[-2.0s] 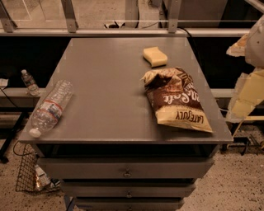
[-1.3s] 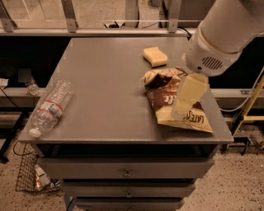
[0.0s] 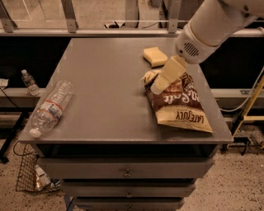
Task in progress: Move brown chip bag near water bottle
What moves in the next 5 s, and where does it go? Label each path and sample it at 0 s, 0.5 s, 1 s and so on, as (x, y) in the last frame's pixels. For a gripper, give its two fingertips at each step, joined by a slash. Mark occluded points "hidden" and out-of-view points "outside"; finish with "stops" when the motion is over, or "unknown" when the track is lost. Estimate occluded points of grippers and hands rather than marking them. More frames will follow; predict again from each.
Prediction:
brown chip bag: (176, 100) (176, 100) (176, 100) (176, 99) (173, 98) (164, 95) (155, 94) (150, 94) (138, 95) (125, 97) (117, 98)
robot gripper with yellow fingers: (155, 91)/(176, 50) (151, 89)/(173, 55) (151, 88)/(170, 60) (154, 87)/(165, 71) (155, 82)/(158, 76) (147, 75)/(149, 70) (137, 72)/(139, 67) (132, 73)/(134, 68) (119, 74)/(121, 69) (105, 78)/(106, 72) (94, 82)/(95, 76)

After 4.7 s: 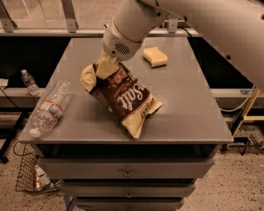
brown chip bag: (121, 97) (116, 99) (113, 100) (111, 101) (108, 102) (105, 102) (102, 102) (99, 103) (99, 103) (98, 103) (96, 105)
clear plastic water bottle: (52, 108) (52, 108) (52, 108) (52, 108) (52, 108) (52, 108) (52, 108) (52, 108) (52, 108) (52, 108) (43, 108)
robot gripper with yellow fingers: (100, 79)/(101, 73) (93, 83)/(93, 77) (89, 88)/(89, 82) (85, 90)/(85, 84) (82, 91)/(82, 85) (79, 91)/(80, 85) (76, 91)/(77, 85) (74, 92)/(74, 86) (72, 92)/(73, 86) (72, 93)/(72, 86) (71, 98)/(69, 80)

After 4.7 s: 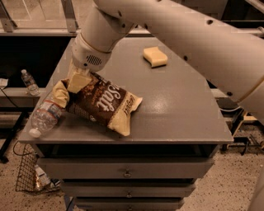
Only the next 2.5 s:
clear plastic water bottle: (52, 108) (39, 108) (33, 108) (33, 108) (35, 107) (35, 106)
robot gripper with yellow fingers: (72, 93)/(72, 87) (70, 101)/(68, 77) (73, 111)/(68, 61) (81, 111)/(78, 58) (104, 109)/(105, 54) (140, 106)/(149, 53)

